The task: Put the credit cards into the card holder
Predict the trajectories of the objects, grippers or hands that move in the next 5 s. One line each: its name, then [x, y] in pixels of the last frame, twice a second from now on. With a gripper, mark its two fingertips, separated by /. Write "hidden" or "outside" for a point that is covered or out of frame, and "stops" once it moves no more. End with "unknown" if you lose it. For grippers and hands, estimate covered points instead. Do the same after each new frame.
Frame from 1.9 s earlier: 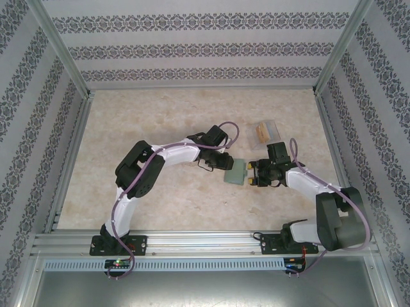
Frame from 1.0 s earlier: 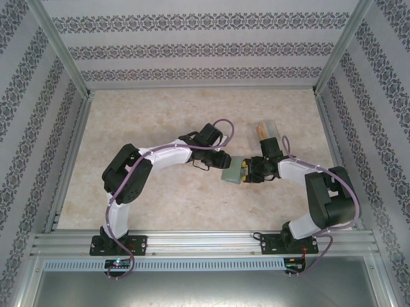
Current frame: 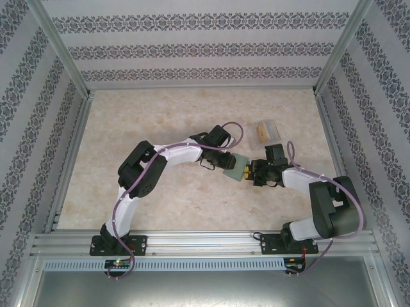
robot's right gripper: [245, 171]/[245, 174] [250, 162]/[251, 175] [245, 162]/[254, 166] [244, 167]/[253, 169] [247, 168]/[250, 169] [248, 164]/[248, 164] [241, 167]/[242, 168] [241, 167]/[242, 167] [240, 163]/[241, 164] [239, 161]/[244, 162] [242, 163]/[247, 165]

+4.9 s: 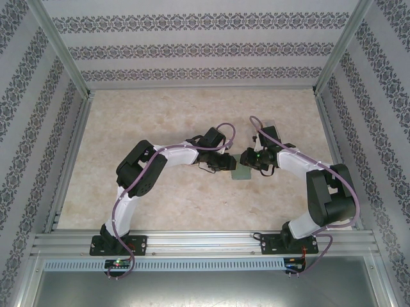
robot's right gripper: [242, 161]/[247, 163] [242, 164]/[247, 165] [243, 164]/[248, 165] [246, 163]/[254, 163] [246, 163]/[256, 162] [243, 164]/[252, 163] [249, 162]/[253, 161] [249, 160]/[250, 160] [245, 162]/[245, 162] stops

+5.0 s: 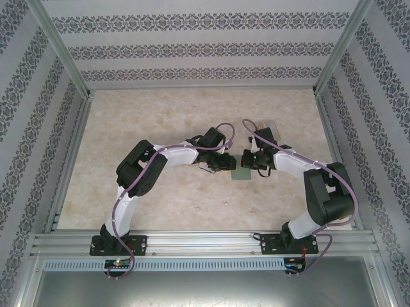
green card holder: [241, 167] [241, 167] [241, 167] [240, 168] [240, 169] [240, 171] [239, 173] [238, 176] [236, 179] [229, 182] [223, 183]
robot's left gripper: [231, 169]/[235, 169] [231, 169]/[235, 169] [231, 169]/[235, 169] [231, 169]/[235, 169] [231, 169]/[235, 169] [231, 169]/[235, 169] [231, 169]/[235, 169] [231, 169]/[235, 169] [231, 169]/[235, 169] [230, 169]/[234, 168] [198, 159]/[202, 157]
robot's right gripper: [243, 162]/[244, 162] [243, 163]/[243, 163] [242, 163]/[243, 163] [242, 164]/[243, 164] [242, 166]/[242, 166] [242, 169]/[243, 169] [240, 168]/[240, 168] [240, 172]/[240, 172] [239, 174]/[240, 174] [234, 177]/[234, 177] [221, 179]/[222, 178]

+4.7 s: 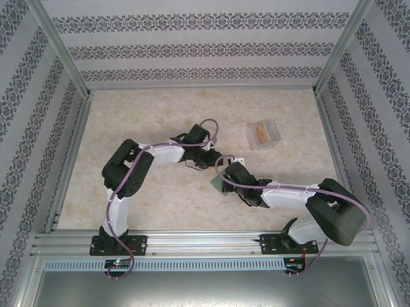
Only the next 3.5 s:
robot's left gripper: [218, 165]/[223, 164] [188, 156]/[193, 153] [187, 154]/[192, 152] [175, 146]/[186, 142] [142, 142]/[160, 142] [120, 139]/[143, 140] [119, 130]/[142, 130] [120, 149]/[141, 149]
robot's right gripper: [226, 178]/[227, 178] [220, 180]/[220, 180] [219, 181]/[222, 180] [227, 156]/[247, 151] [273, 141]/[299, 144] [267, 150]/[289, 151] [269, 141]/[291, 143] [269, 138]/[291, 140]

